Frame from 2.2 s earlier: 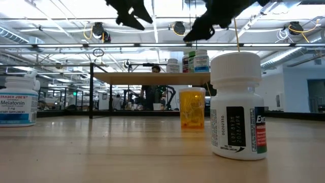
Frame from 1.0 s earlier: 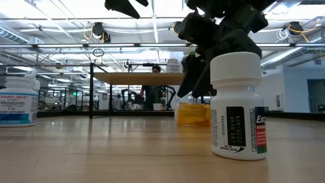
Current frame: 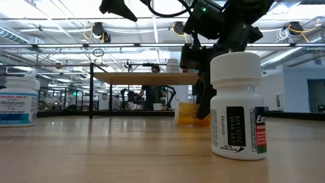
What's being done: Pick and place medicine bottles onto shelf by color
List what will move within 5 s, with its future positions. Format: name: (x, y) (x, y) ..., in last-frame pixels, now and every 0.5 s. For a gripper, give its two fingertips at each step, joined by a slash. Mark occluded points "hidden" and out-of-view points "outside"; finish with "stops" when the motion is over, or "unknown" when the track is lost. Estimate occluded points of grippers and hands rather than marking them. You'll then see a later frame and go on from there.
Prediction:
robot's left gripper: (138, 20)/(150, 6) (130, 10)/outside outside outside outside outside outside outside outside outside outside
robot's right gripper: (201, 118)/(198, 119) (173, 71)/(173, 77) outside outside outside outside outside outside outside outside outside

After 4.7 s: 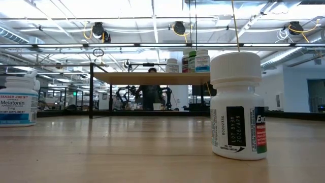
orange prescription bottle: hidden hidden hidden (165, 1) (167, 5) (169, 17) (169, 22) (167, 25) (169, 38) (174, 55) (171, 61)
robot's left gripper: outside outside outside outside (170, 5)/outside (174, 28)/(175, 20) (174, 29)/(175, 22) (169, 34)/(172, 26) (150, 44)/(160, 33) (149, 44)/(158, 35) (149, 45)/(158, 36)
robot's right gripper: outside outside outside outside outside (167, 4)/(164, 19) (169, 15)/(168, 23) (167, 18)/(167, 25) (169, 33)/(174, 36) (169, 46)/(174, 48) (164, 58)/(170, 59)

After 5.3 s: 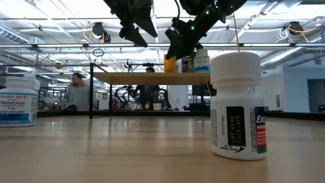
white Excedrin bottle: (238, 106) (238, 106) (238, 106) (238, 106) (238, 106) (238, 106) (238, 106) (238, 106) (230, 106) (223, 106) (222, 106)
robot's left gripper: (148, 46)/(157, 37) (148, 47)/(157, 37) (157, 45)/(165, 33) (169, 60)/(178, 53) (169, 62)/(179, 55) (148, 39)/(159, 26) (145, 3)/outside outside outside outside (140, 3)/outside
robot's right gripper: (167, 60)/(174, 61) (168, 61)/(175, 62) (168, 45)/(178, 48) (177, 6)/(184, 13) (181, 10)/(186, 16) outside/(188, 12) outside (284, 37)/(204, 64) (254, 47)/(206, 63) (245, 50)/(199, 65) (252, 62)/(204, 74)

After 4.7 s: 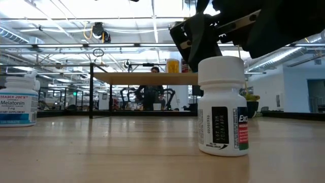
white Excedrin bottle: (223, 106) (221, 106) (171, 77) (171, 51) (172, 51) (175, 63) stops
white and blue melatonin bottle: (17, 102) (17, 102) (17, 102) (17, 102) (17, 102) (17, 102) (17, 102) (17, 102) (15, 107) (11, 116) (11, 116)
robot's left gripper: outside (141, 4)/outside (138, 5)/outside (127, 8)/outside (128, 15)/outside (129, 17)/outside (103, 21)/(116, 3) (40, 48)/(44, 36) (25, 88)/(9, 80) (21, 90)/(18, 85) outside
robot's right gripper: (250, 50)/(197, 68) (243, 62)/(200, 72) (181, 51)/(167, 59) (161, 25)/(165, 28) (171, 45)/(176, 47) (174, 57)/(178, 58) (173, 53)/(180, 55) (168, 30)/(176, 36) (162, 12)/(168, 21) (160, 8)/(166, 18) (94, 13)/(105, 32)

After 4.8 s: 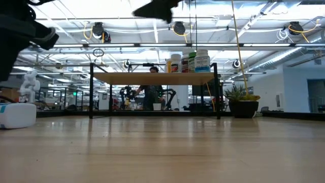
white and blue melatonin bottle: (11, 116) (11, 116) (9, 115) (6, 112) (6, 111) (7, 111) (8, 111) (7, 111) (2, 111) (3, 108) (50, 61)
robot's left gripper: outside/(1, 81) outside outside outside outside/(10, 111) (35, 111)/(59, 99) (28, 100)/(50, 89) (22, 101)/(22, 93) (14, 113)/(4, 111) (3, 113)/outside (78, 69)/(75, 63)
robot's right gripper: outside/(135, 16) (45, 66)/(67, 76) outside/(41, 115) (11, 124)/(48, 124) (62, 102)/(84, 103) (142, 94)/(151, 97) (165, 77)/(173, 89) (163, 73)/(169, 83) (162, 70)/(169, 83) (159, 66)/(166, 79) (152, 45)/(160, 76)

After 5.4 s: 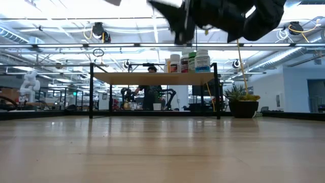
white and blue melatonin bottle: (111, 0) hidden hidden hidden hidden hidden (143, 116) (142, 116) (142, 116) (144, 111) (145, 105)
robot's left gripper: outside outside outside outside outside outside (136, 15)/outside (133, 54)/(129, 42) (138, 90)/(128, 87) (147, 91)/(127, 89) (141, 124)/(123, 126)
robot's right gripper: outside/(148, 1) outside outside outside/(145, 1) outside outside outside/(147, 10) (160, 10)/(158, 29) (207, 28)/(200, 40) (215, 35)/(208, 50) (214, 33)/(208, 49)

